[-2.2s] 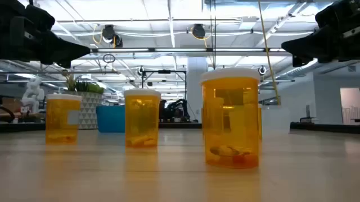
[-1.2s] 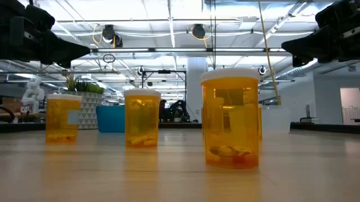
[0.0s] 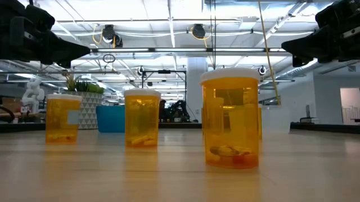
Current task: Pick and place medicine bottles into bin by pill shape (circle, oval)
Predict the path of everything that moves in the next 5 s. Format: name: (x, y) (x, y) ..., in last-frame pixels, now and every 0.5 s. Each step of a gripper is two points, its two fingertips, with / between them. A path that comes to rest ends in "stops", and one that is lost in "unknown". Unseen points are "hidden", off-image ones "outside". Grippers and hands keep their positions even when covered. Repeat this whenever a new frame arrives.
robot's left gripper: (88, 53)/(87, 52) (89, 53)/(87, 52) (89, 53)/(87, 52) (84, 13)/(83, 12) outside outside outside outside outside (103, 28)/(101, 25) (118, 66)/(114, 61)
robot's right gripper: (284, 48)/(284, 48) (284, 48)/(284, 48) (284, 48)/(284, 48) (284, 48)/(284, 48) (284, 48)/(284, 48) (284, 48)/(284, 48) (283, 12)/(283, 12) outside outside (241, 16)/(241, 16) (243, 42)/(243, 42)

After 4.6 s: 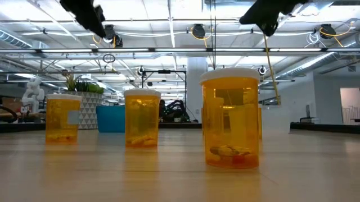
robot's left gripper: (104, 39)/(101, 35) (123, 69)/(119, 66) (136, 83)/(132, 82) (138, 100)/(134, 104) (137, 107)/(136, 109) (138, 113)/(136, 116) (137, 114)/(136, 117) (137, 111)/(135, 113) (166, 72)/(166, 71) (180, 48)/(179, 46) (187, 42)/(187, 39)
robot's right gripper: (241, 22)/(241, 22) (244, 44)/(244, 44) (244, 45)/(244, 45) (243, 43)/(243, 43) (243, 42)/(243, 42) (243, 42)/(243, 42) (242, 42)/(242, 42) (237, 45)/(237, 45) (209, 50)/(209, 54) (184, 55)/(186, 61) (184, 53)/(186, 59)

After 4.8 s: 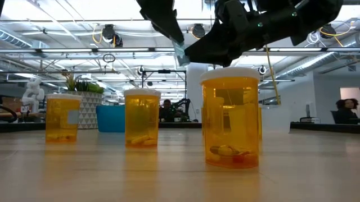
light blue pill bottle: (181, 51) (183, 48) (186, 45) (192, 35) (198, 24) (200, 20) (200, 19) (201, 18) (199, 25) (195, 37) (193, 46)
robot's left gripper: (183, 44)/(183, 41) (188, 41)/(187, 38) (191, 37)/(192, 32) (168, 32)/(170, 27) (190, 32)/(193, 22) (202, 24)/(208, 9) (204, 18)/(207, 7) (204, 20)/(206, 13) (202, 26)/(205, 20) (197, 41)/(200, 37) (194, 49)/(197, 46)
robot's right gripper: (185, 55)/(186, 60) (185, 54)/(185, 57) (185, 53)/(185, 57) (191, 46)/(192, 50) (197, 31)/(197, 36) (198, 25)/(197, 31) (197, 21)/(197, 27) (197, 23)/(197, 30) (200, 32)/(201, 43) (218, 19)/(219, 33) (199, 9)/(201, 21)

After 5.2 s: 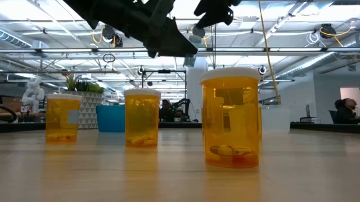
light blue pill bottle: (193, 48) (188, 62) (185, 68) (185, 70) (185, 70) (185, 70) (191, 68) (197, 66) hidden hidden hidden
robot's left gripper: (195, 54)/(198, 51) (191, 65)/(193, 64) (187, 71)/(190, 70) (186, 73)/(188, 72) (186, 73)/(188, 72) (186, 72)/(189, 72) (186, 72)/(189, 72) (183, 73)/(189, 72) (183, 75)/(189, 73) (185, 75)/(189, 73) (189, 70)/(193, 68)
robot's right gripper: (195, 16)/(198, 28) (201, 28)/(204, 40) (190, 45)/(196, 53) (185, 59)/(191, 65) (187, 60)/(190, 64) (187, 61)/(190, 65) (185, 62)/(188, 65) (199, 59)/(200, 62) (226, 67)/(227, 69) (246, 84)/(247, 85) (255, 105)/(257, 105)

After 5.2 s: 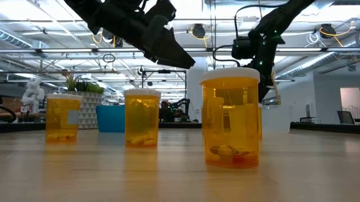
robot's left gripper: (191, 67)/(195, 64) (192, 65)/(196, 62) (192, 64)/(196, 62) (192, 64)/(196, 62) (191, 68)/(194, 65) (181, 67)/(183, 63) (156, 65)/(150, 58) (141, 54)/(130, 45) (139, 62)/(128, 53) (142, 54)/(132, 42) (143, 52)/(133, 40)
robot's right gripper: (254, 107)/(256, 107) (255, 111)/(257, 111) (255, 114)/(257, 114) (254, 114)/(259, 113) (256, 92)/(262, 93) (248, 47)/(252, 53) (234, 26)/(234, 36) (239, 58)/(236, 65) (247, 87)/(244, 88) (253, 103)/(251, 103) (256, 108)/(254, 109)

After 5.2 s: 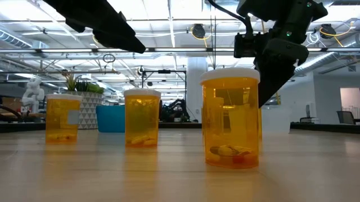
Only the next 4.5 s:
amber pill bottle: (251, 122) (250, 120) hidden (237, 75) hidden hidden hidden hidden hidden hidden
robot's right gripper: (256, 108)/(254, 109) (253, 110)/(252, 110) (242, 93)/(241, 95) (241, 65)/(240, 68) (235, 72)/(235, 73) (236, 80)/(237, 80) (240, 100)/(242, 100) (243, 110)/(245, 109) stops

